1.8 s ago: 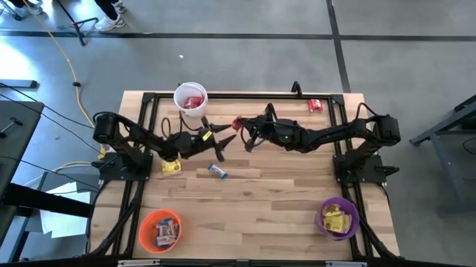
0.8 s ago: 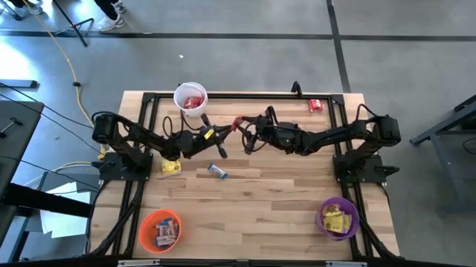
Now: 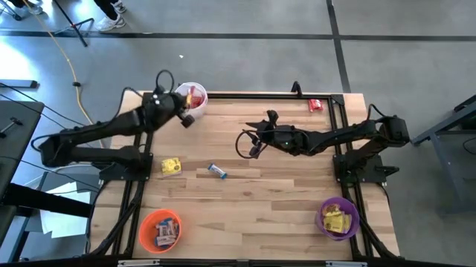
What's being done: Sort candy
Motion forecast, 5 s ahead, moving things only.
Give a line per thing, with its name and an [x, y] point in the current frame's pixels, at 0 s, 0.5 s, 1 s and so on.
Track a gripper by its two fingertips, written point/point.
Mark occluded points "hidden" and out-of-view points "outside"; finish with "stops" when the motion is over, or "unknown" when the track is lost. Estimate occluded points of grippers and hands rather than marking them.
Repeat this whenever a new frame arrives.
blue and white candy: [217, 171] [217, 171] [217, 171] [217, 171] [217, 171] [217, 171] [213, 177] [213, 179] [213, 179] [213, 180] [209, 182]
robot's left gripper: [187, 98]/[187, 98] [190, 100]/[190, 101] [192, 101]/[195, 105] [194, 112]/[197, 118] [200, 130]/[203, 136] [203, 138]/[205, 144] [203, 164]/[203, 171] [208, 171]/[207, 182] [212, 180]/[211, 186] [213, 182]/[212, 183] [209, 180]/[209, 181]
robot's right gripper: [243, 129]/[246, 124] [243, 134]/[246, 129] [235, 153]/[236, 147] [223, 171]/[225, 161] [224, 178]/[226, 170] [222, 175]/[222, 174] [219, 177]/[219, 177] [220, 181]/[220, 181] [220, 181]/[220, 180] [220, 183]/[220, 178] [220, 186]/[222, 175]

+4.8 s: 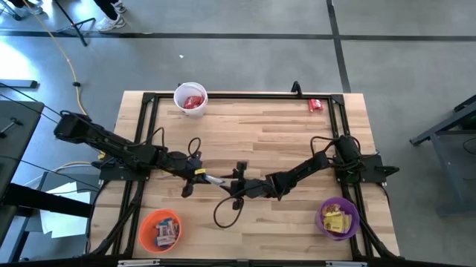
blue and white candy: [213, 179] [202, 187] [173, 212] [161, 220] [162, 222] stops
robot's left gripper: [211, 181]/[211, 182] [199, 187]/[199, 188] [167, 212]/[167, 212] [160, 217]/[160, 218] [158, 218]/[156, 228] [174, 207]/[172, 213] [182, 170]/[182, 170] [186, 157]/[187, 162] [183, 160]/[184, 169] [175, 160]/[176, 169] [172, 164]/[172, 165]
robot's right gripper: [220, 185]/[221, 177] [221, 187]/[223, 175] [223, 187]/[224, 175] [223, 187]/[225, 175] [224, 188]/[225, 175] [224, 188]/[226, 176] [225, 189]/[226, 177] [228, 191]/[228, 180] [233, 187]/[233, 183] stops

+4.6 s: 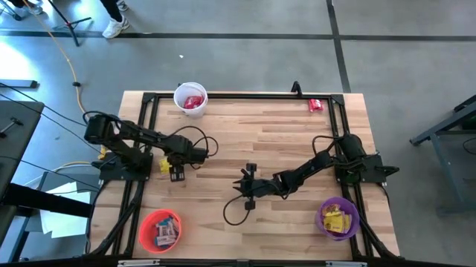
yellow candy packet: [168, 165] [176, 165] [201, 164] [234, 162] [242, 160] [242, 162] [242, 163] [261, 174] [299, 200] [332, 215] [334, 216]
robot's left gripper: [174, 159]/[175, 167] [176, 162]/[176, 162] [210, 174]/[210, 174] [234, 161]/[234, 161] [240, 156]/[240, 156] [241, 160]/[241, 160] [241, 161]/[241, 163] [240, 175]/[240, 184] stops
robot's right gripper: [233, 187]/[233, 183] [234, 187]/[234, 184] [240, 186]/[240, 183] [239, 176]/[245, 166] [236, 168]/[246, 155] [242, 162]/[243, 161] [243, 164]/[243, 164] [263, 172]/[263, 172] [302, 204]/[302, 203] [345, 210]/[345, 210] [341, 218]/[342, 218]

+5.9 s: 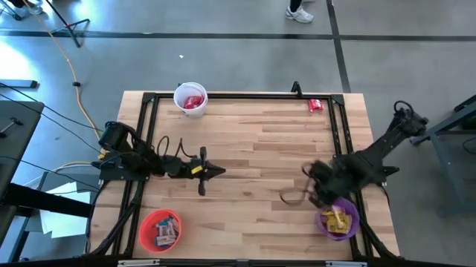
red candy packet: [315, 105] hidden hidden hidden [315, 105] [315, 105] [316, 105] [318, 106] [318, 104] hidden [228, 97]
robot's left gripper: [226, 171]/[226, 171] [226, 171]/[226, 171] [226, 171]/[226, 171] [226, 171]/[226, 171] [226, 171]/[226, 171] [226, 169]/[226, 169] [226, 169]/[226, 169] [226, 169]/[226, 169] [226, 168]/[226, 168] [212, 157]/[212, 157] [208, 152]/[208, 152]
robot's right gripper: [315, 189]/[316, 187] [303, 129]/[304, 128] [303, 115]/[311, 112] [301, 106]/[310, 102] [306, 107]/[314, 103] [309, 105]/[315, 103] [308, 105]/[316, 102] [315, 105]/[315, 105] [316, 102]/[316, 102] [283, 96]/[283, 96] [231, 98]/[231, 98]

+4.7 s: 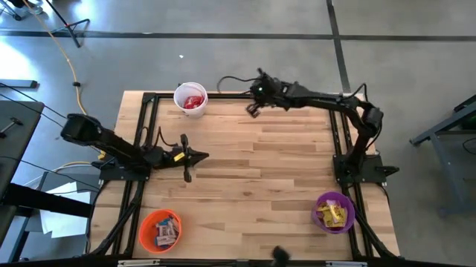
red candy packet: hidden [221, 94] [205, 88] [195, 85] [192, 91] [189, 97] stops
robot's left gripper: [209, 155]/[209, 155] [206, 150]/[206, 150] [202, 148]/[202, 148] [200, 147]/[200, 147] [200, 148]/[200, 148] [200, 150]/[200, 150] [199, 149]/[199, 149] [198, 149]/[198, 149] [196, 152]/[196, 152] [193, 148]/[193, 148] [193, 149]/[193, 149]
robot's right gripper: [258, 97]/[258, 97] [224, 95]/[224, 95] [203, 85]/[203, 85] [198, 86]/[198, 86] [199, 90]/[199, 90] [199, 95]/[203, 92] [210, 92]/[210, 91] [223, 108]/[223, 108] [253, 130]/[253, 130] [282, 139]/[282, 139] [290, 142]/[290, 142]

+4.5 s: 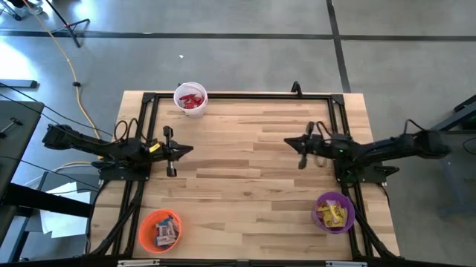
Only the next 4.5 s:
robot's left gripper: [193, 148]/[193, 148] [193, 149]/[193, 149] [185, 143]/[185, 143] [187, 144]/[187, 144] [186, 136]/[186, 136] stops
robot's right gripper: [282, 139]/[282, 139] [290, 142]/[290, 142] [298, 139]/[298, 139] stops

